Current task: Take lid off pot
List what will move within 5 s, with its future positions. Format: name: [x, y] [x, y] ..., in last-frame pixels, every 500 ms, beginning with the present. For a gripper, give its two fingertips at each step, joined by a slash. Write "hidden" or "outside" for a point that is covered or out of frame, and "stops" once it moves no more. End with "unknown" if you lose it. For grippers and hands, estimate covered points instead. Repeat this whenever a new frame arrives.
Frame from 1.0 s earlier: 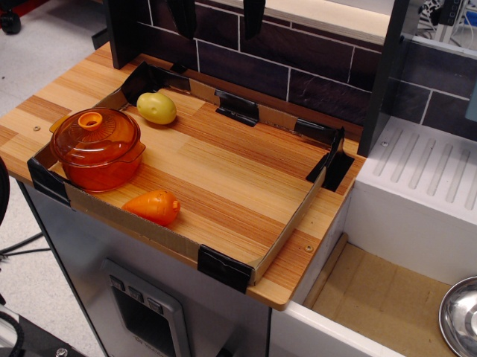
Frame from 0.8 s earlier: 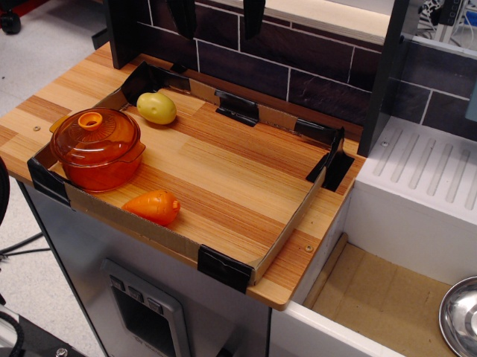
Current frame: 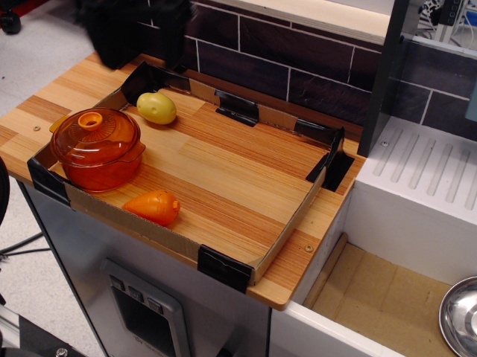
orange transparent lid: [95, 137] [95, 137] [95, 137] [95, 137] [95, 137] [97, 138] [95, 109] [172, 112] [238, 134] [250, 152] [262, 171]
robot gripper: [114, 68]/[171, 68] [74, 94]/[129, 97] [54, 106]/[107, 112] [51, 113]/[103, 120] [70, 125]/[118, 132] [78, 126]/[106, 131] [78, 97]/[105, 99] [154, 100]/[184, 101] [224, 123]/[253, 126] [226, 129]/[268, 129] [229, 134]/[283, 133]

